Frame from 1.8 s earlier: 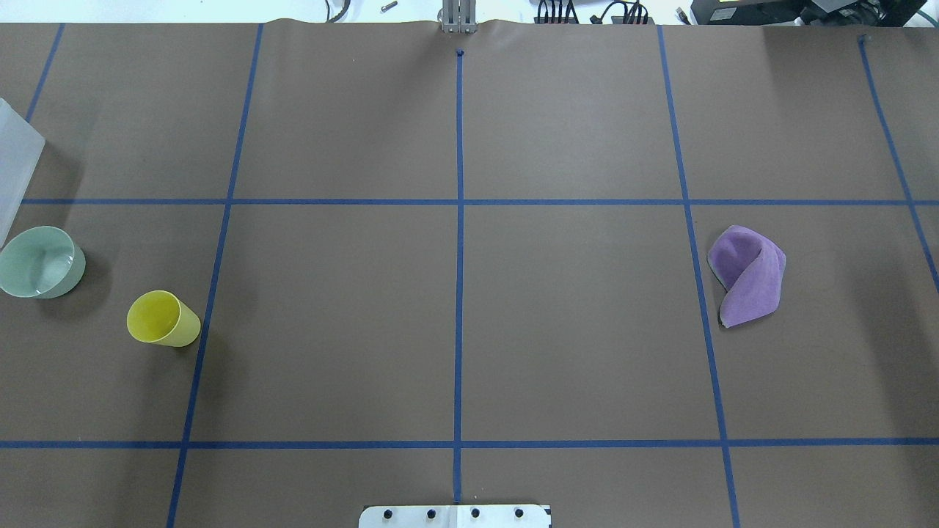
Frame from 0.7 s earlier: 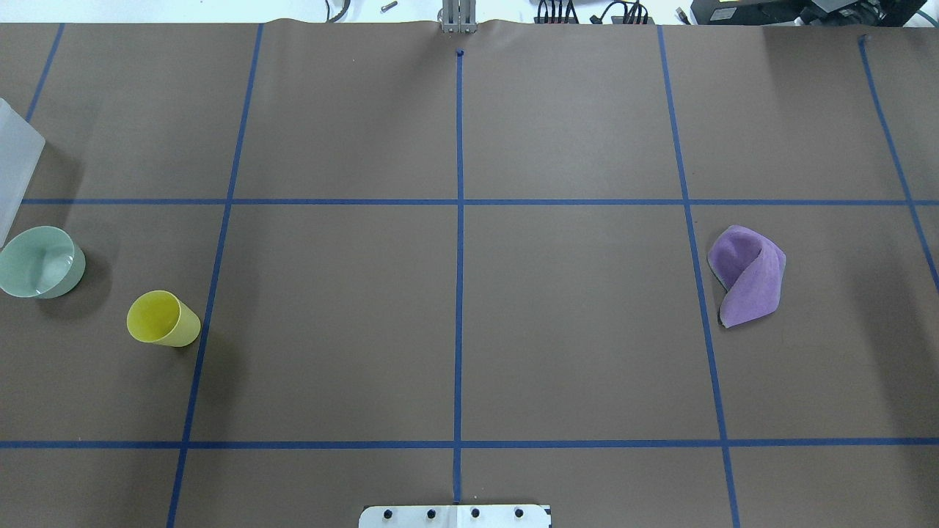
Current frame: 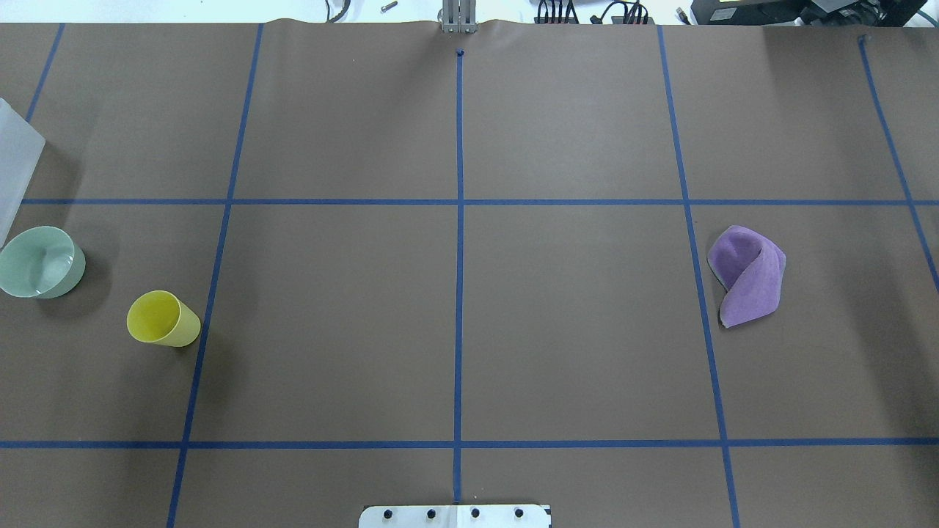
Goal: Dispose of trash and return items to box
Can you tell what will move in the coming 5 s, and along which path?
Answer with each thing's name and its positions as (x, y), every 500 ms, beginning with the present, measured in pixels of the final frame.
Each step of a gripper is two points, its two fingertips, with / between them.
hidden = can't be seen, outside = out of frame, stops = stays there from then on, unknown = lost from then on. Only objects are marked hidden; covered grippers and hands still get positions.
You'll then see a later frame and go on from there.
pale green bowl: (41, 263) (41, 263) (41, 263) (41, 263) (41, 263) (41, 263) (57, 250) (45, 224) (26, 208) hidden hidden
robot's left gripper: outside outside outside outside/(18, 254) (23, 256)/(68, 258) (60, 252)/(87, 254) (81, 245)/(82, 245) (78, 226)/(79, 226) outside outside outside
robot's right gripper: outside outside (927, 221)/outside (926, 221)/outside (926, 221)/outside (926, 222)/outside (926, 222)/outside (926, 222)/outside (925, 223)/outside (920, 225)/outside (917, 227)/outside

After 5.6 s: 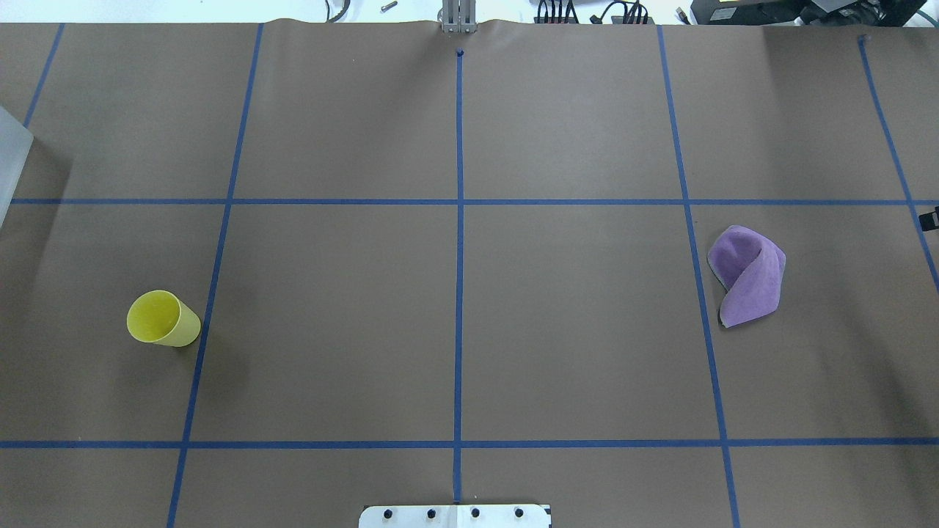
robot's left gripper: outside outside outside outside (29, 219)/(86, 223) (86, 276)/(141, 281) (101, 313)/(145, 319) (138, 315)/(147, 316) (85, 273)/(87, 273) outside outside

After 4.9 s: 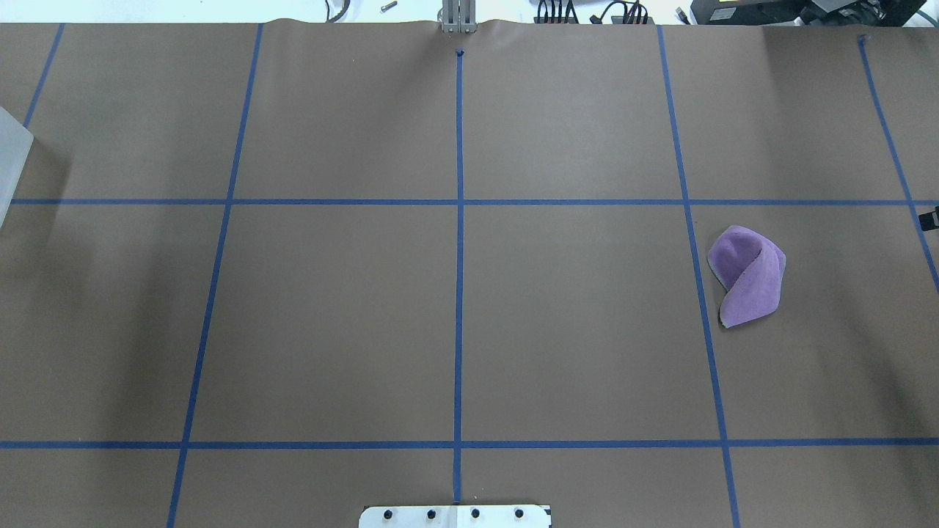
purple cloth: (748, 274) (748, 274) (748, 274) (748, 274) (748, 274) (748, 274) (748, 274) (745, 273) (750, 264) (840, 232) hidden
robot's right gripper: (916, 227)/outside (916, 227)/outside (916, 227)/outside (915, 227)/outside (896, 225)/outside (785, 231)/(845, 233) (721, 246)/(775, 249) (733, 249)/(758, 250) (756, 241)/(757, 241) (878, 202)/(880, 202) outside

